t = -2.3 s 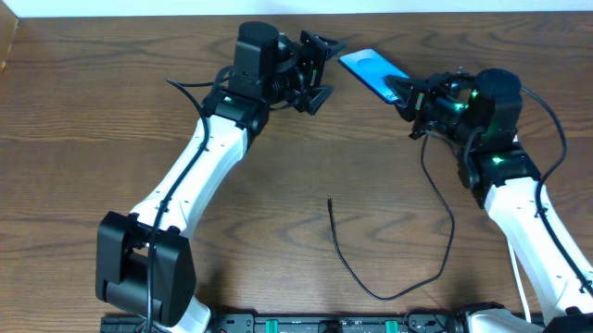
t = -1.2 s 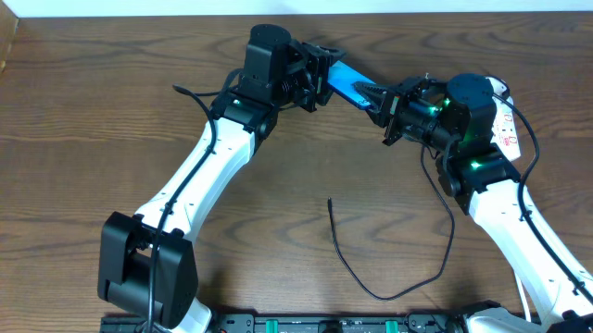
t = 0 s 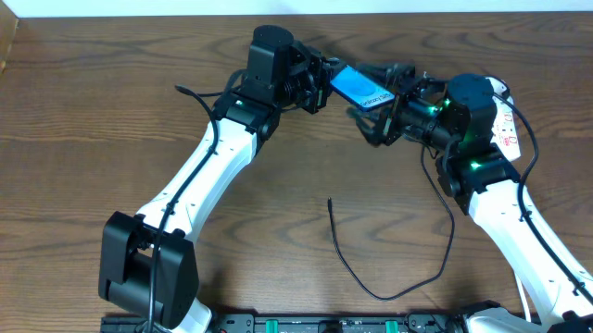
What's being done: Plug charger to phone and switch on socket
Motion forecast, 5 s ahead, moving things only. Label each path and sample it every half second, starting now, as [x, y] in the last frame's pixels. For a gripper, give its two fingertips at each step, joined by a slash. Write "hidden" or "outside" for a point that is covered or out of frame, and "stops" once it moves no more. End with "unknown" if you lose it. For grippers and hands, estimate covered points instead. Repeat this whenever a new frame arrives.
blue-screen smartphone: [357, 85] [308, 77] [239, 78] [221, 84] stops
black charger cable: [417, 196] [417, 196] [417, 196] [417, 196] [417, 196] [417, 196] [417, 196] [417, 196] [416, 196] [410, 188] [384, 171]
robot's left gripper: [342, 66]/[342, 64] [294, 49]/[294, 47] [242, 51]/[242, 50] [228, 52]/[228, 51] stops
robot's right gripper: [358, 65]/[348, 108] [374, 57]/[367, 98] [363, 82]/[367, 101] [340, 102]/[364, 126] [323, 173]/[367, 184] [305, 215]/[348, 216] [303, 216]/[344, 215] [306, 217]/[345, 216] [323, 214]/[325, 214] [322, 208]/[322, 208] [266, 156]/[266, 156]

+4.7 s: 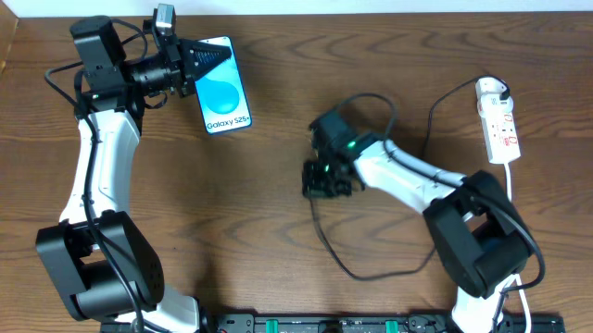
blue-screen smartphone: [221, 84] [220, 80] [212, 49] [211, 43] [209, 39] [212, 41] [223, 44] [223, 44] [224, 45] [217, 43] [223, 44]
black charger cable: [406, 183] [370, 163] [364, 158] [360, 151] [357, 145] stops
robot's left gripper: [228, 52]/[228, 51] [225, 46]/[225, 45] [211, 11]/[211, 10] [207, 7]/[206, 5] [203, 3]/[203, 2] [208, 7]/[208, 6] [221, 9]/[221, 8] [221, 9]/[221, 8] [233, 11]/[233, 10] [207, 7]/[207, 5] [223, 8]/[223, 7]
robot's right gripper: [302, 190]/[302, 190] [256, 147]/[256, 147] [250, 140]/[250, 140] [248, 132]/[248, 132] [245, 114]/[245, 114] stops

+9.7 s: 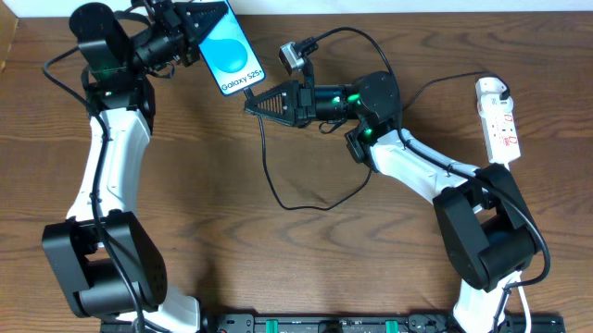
blue-screen smartphone: [226, 45] [236, 51] [222, 53] [206, 57] [206, 59] [223, 71] [272, 113] [306, 155] [319, 166] [330, 172] [333, 174]
black charger cable: [358, 143] [360, 147] [354, 147] [347, 148] [348, 148] [353, 152] [366, 163] [376, 175] [379, 177] stops
robot's left gripper: [226, 8]/[226, 7] [233, 11]/[233, 10] [219, 16]/[219, 15] [207, 20]/[207, 19] [208, 22]/[208, 21] [226, 33]/[226, 32] [289, 90]/[289, 89] [323, 139]/[324, 138] [330, 149]/[331, 149] [338, 153]/[340, 152] [338, 156]/[339, 156]
robot's right gripper: [249, 105]/[249, 105] [249, 99]/[248, 101] [259, 86]/[250, 93] [291, 77]/[295, 100] [308, 123]/[326, 149] [384, 125]/[421, 151] [428, 127]/[472, 155] [432, 131]/[477, 159] stops

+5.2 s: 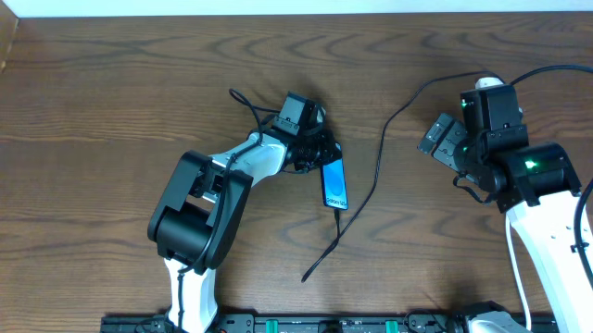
robot's left gripper: [338, 155]/[340, 155] [335, 156]/[348, 150] [324, 157]/[349, 147] [308, 160]/[338, 149] [276, 154]/[306, 140] [222, 141]/[260, 136] [196, 144]/[239, 140] stops
robot's right gripper: [432, 134]/[477, 162] [431, 135]/[476, 162] [431, 135]/[476, 163] [431, 136]/[476, 163] [432, 139]/[477, 167] [432, 139]/[477, 166] [432, 137]/[477, 165] [429, 133]/[477, 156] [479, 97]/[525, 123] [496, 110]/[541, 127] [498, 101]/[540, 111]

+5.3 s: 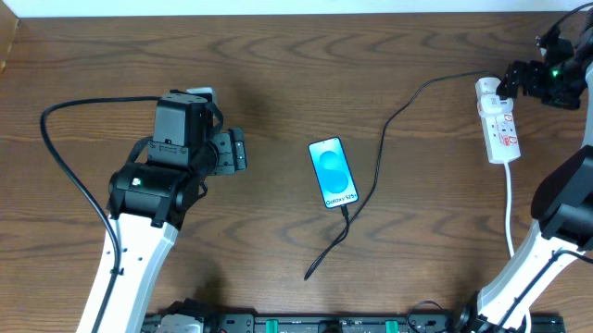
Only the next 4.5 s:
robot's right gripper: [500, 91]/[543, 100] [484, 105]/[521, 113] [474, 112]/[508, 120] [476, 109]/[511, 115] [475, 106]/[510, 112] [474, 106]/[507, 112] [475, 107]/[506, 113] stops

